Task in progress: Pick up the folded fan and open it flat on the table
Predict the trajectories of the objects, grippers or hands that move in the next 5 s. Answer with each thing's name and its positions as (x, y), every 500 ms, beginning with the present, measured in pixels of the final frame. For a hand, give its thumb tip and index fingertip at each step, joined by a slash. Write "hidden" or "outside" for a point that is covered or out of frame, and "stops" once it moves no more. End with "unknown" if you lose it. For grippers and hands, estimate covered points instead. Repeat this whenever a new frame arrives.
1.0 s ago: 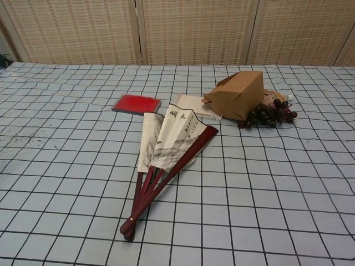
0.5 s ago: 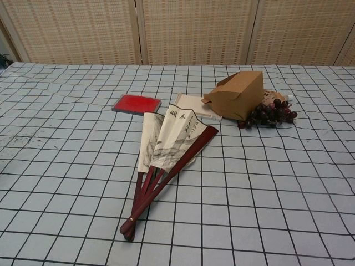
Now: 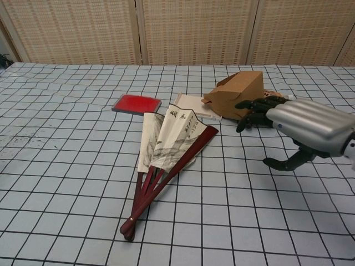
paper folding fan with dark red ribs: (165, 155) (165, 156) (165, 159) (161, 162) (139, 111) (110, 76) (98, 70) (95, 77) (97, 80) (100, 73) (107, 62)
left robot hand: outside outside outside outside outside (22, 150)/(26, 138) (57, 116)/(52, 112) (74, 102)/(66, 94) (75, 94)/(67, 87) (62, 95)/(56, 87) (48, 83)/(42, 74)
right robot hand: (265, 161)/(239, 131) (218, 166)/(203, 143) (195, 168)/(188, 156) (187, 162)/(184, 150) (177, 110)/(182, 101) (151, 81)/(158, 72) (135, 74)/(143, 63) (128, 82)/(137, 71) (127, 81)/(137, 70) (131, 64)/(141, 54) (149, 42)/(157, 32)

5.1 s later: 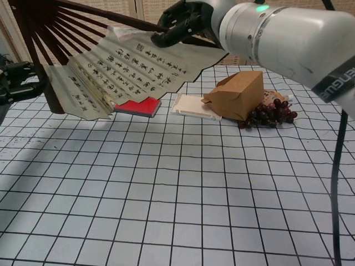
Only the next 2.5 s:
paper folding fan with dark red ribs: (108, 60) (114, 57) (134, 79) (160, 112) (174, 144) (191, 167)
left robot hand: (45, 80)/(39, 72) (32, 72)/(26, 62) (25, 83)/(21, 72) (29, 109)/(28, 102) (32, 130)/(28, 117) (22, 134)/(21, 119)
right robot hand: (152, 38)/(160, 28) (173, 38)/(179, 28) (189, 68)/(195, 56) (220, 123)/(224, 111) (260, 169)/(245, 146) (311, 211)/(256, 158)

